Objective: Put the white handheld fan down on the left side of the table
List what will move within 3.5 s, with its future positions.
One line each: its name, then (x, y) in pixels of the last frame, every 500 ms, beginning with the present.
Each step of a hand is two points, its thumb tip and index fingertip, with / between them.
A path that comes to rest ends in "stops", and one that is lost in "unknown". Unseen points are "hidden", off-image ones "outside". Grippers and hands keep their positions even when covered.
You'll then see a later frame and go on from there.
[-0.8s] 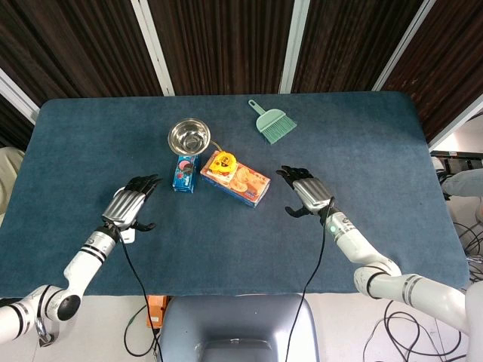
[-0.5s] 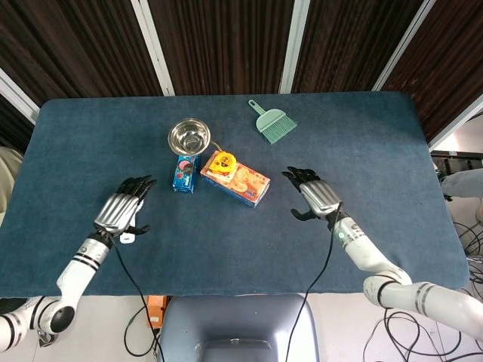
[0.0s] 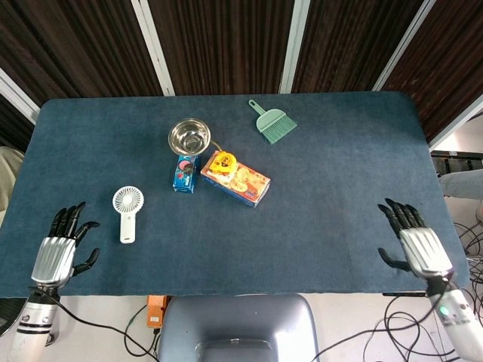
left robot hand: (97, 249)/(100, 225) (125, 232)/(131, 222) (125, 229)/(129, 219) (124, 227)/(128, 217) (124, 227)/(129, 217) (126, 228)/(130, 217) (121, 228)/(126, 213) (99, 225)/(104, 195)
right robot hand: (380, 248)/(378, 204) (400, 268)/(402, 223) stops

